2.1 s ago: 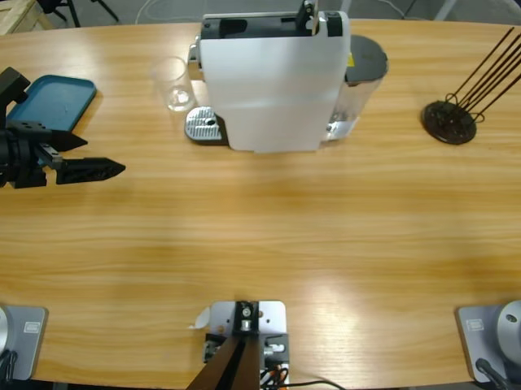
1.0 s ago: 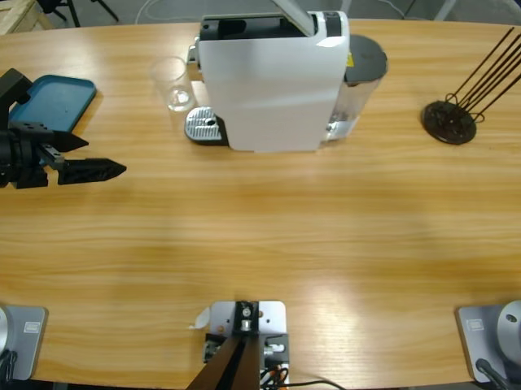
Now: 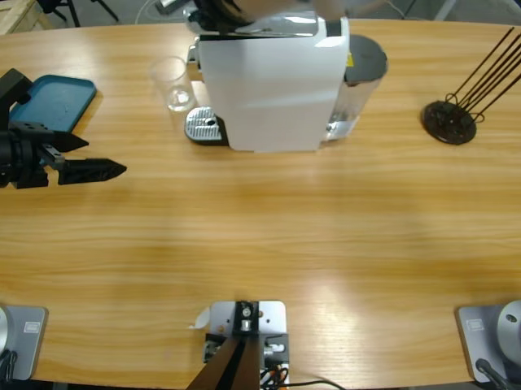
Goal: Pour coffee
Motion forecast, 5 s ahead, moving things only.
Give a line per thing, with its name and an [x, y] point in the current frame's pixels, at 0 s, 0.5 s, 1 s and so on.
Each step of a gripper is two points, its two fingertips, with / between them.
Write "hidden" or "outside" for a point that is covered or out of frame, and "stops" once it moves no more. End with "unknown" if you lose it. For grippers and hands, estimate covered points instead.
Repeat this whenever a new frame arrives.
clear glass cup: [173, 84] [173, 84] [173, 84] [173, 84] [173, 84] [173, 84] [173, 84] [173, 84] [141, 78] [160, 102] [190, 109]
robot's left gripper: [71, 144]/[105, 172] [59, 119]/[100, 144] [114, 96]/[155, 114] [130, 79]/[169, 92] [144, 74]/[181, 86] [148, 72]/[184, 82] [155, 69]/[183, 76] [161, 71]/[178, 76] [122, 64]/[141, 70] [142, 87]/[160, 96] [175, 94]/[193, 106]
robot's right gripper: [201, 15]/[201, 15] [188, 56]/[245, 10] [286, 94]/[342, 38] [309, 94]/[366, 41] [315, 101]/[370, 49] [317, 102]/[371, 50] [325, 98]/[379, 48] [329, 108]/[382, 58] [338, 101]/[393, 49] [384, 123]/[438, 67] [407, 134]/[460, 78]

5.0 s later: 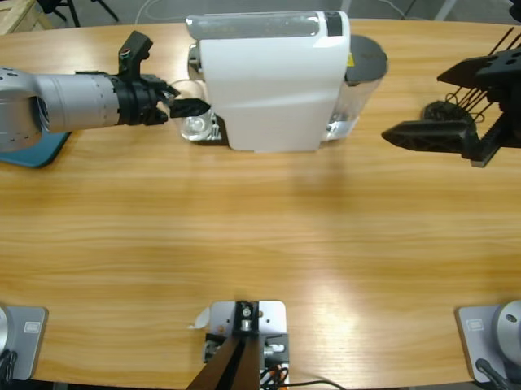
robot's left gripper: [175, 94]/[193, 106] [175, 95]/[207, 115] [162, 97]/[195, 118] [64, 138]/[95, 168] [50, 145]/[84, 175] stops
robot's right gripper: [407, 134]/[460, 78] [420, 138]/[472, 82] [421, 144]/[473, 87] [467, 73]/[467, 73] outside outside outside outside outside [317, 2]/outside outside

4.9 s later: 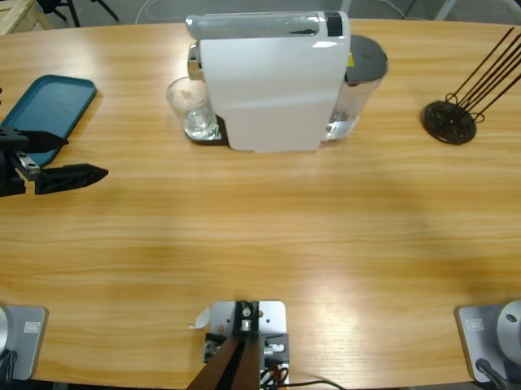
robot's left gripper: [49, 144]/[85, 176] [49, 144]/[85, 176] [49, 144]/[85, 176] [49, 144]/[85, 177] [52, 139]/[89, 173] [47, 132]/[83, 169] [44, 122]/[81, 162] [46, 120]/[82, 162] [50, 121]/[86, 163] [52, 122]/[88, 164] [57, 125]/[93, 166]
robot's right gripper: outside [339, 1]/outside outside [355, 3]/outside [475, 65]/outside [519, 175]/outside outside stops

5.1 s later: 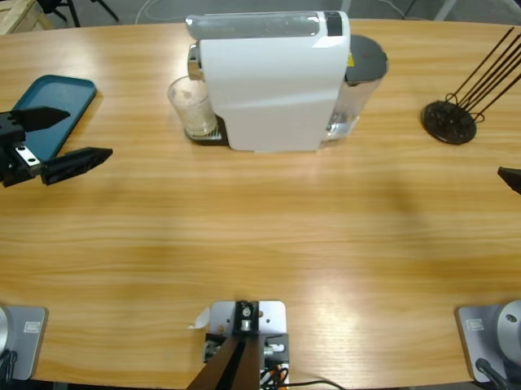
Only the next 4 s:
clear glass cup: [193, 107] [193, 107] [193, 107] [193, 107] [193, 107] [171, 106] [51, 98] [37, 107] [23, 115]
robot's left gripper: [51, 120]/[90, 159] [96, 107]/[135, 141] [129, 96]/[166, 128] [157, 87]/[191, 115] [182, 92]/[198, 105] [182, 99]/[190, 105] [35, 90]/[50, 91] outside/[5, 105] outside/[38, 126]

